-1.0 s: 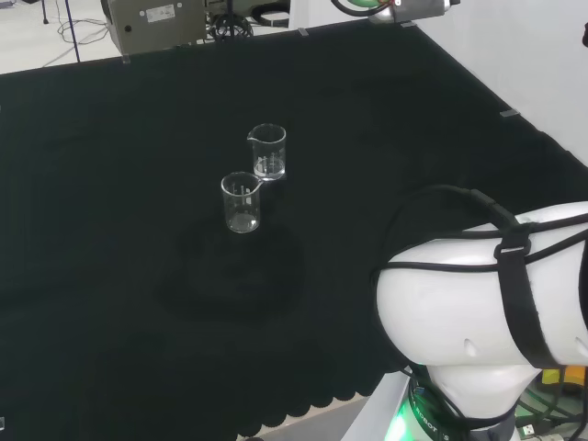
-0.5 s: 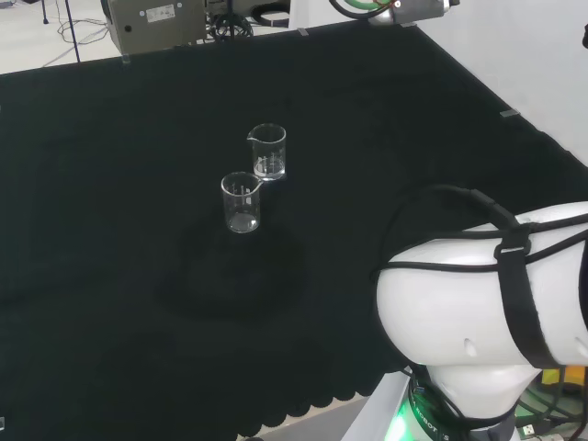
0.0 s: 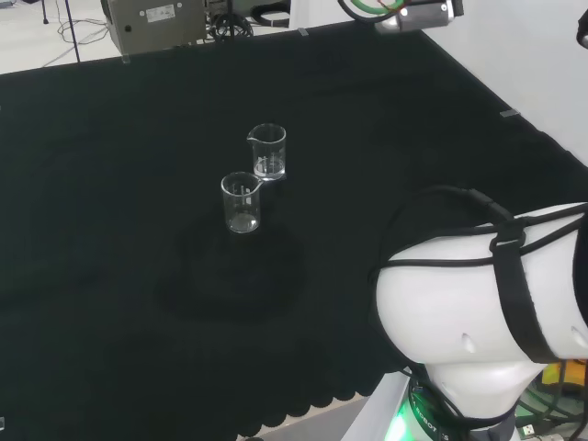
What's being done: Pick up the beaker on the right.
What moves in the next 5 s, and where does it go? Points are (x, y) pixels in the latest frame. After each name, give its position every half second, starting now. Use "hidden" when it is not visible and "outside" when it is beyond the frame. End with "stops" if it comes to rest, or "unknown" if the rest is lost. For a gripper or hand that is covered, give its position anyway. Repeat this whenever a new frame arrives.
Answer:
robot's hand: outside outside (332, 29) (325, 75) (292, 83) (272, 106) (268, 111) (270, 118) (268, 127) (265, 135) (265, 135)

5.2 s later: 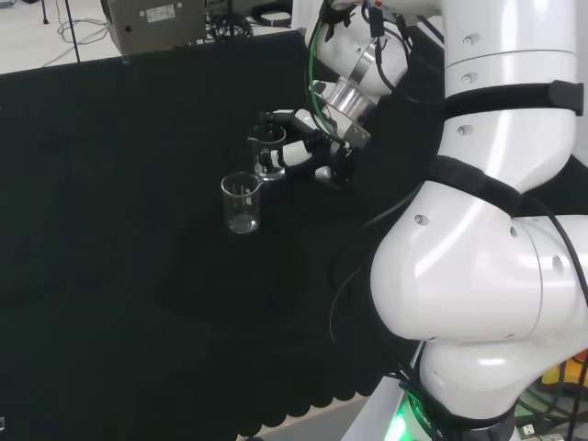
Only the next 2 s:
glass beaker with clear liquid: (268, 152) (268, 153) (270, 149) (274, 142) (278, 135)
robot's hand: (260, 138) (257, 142) (254, 142) (250, 154) (260, 131)

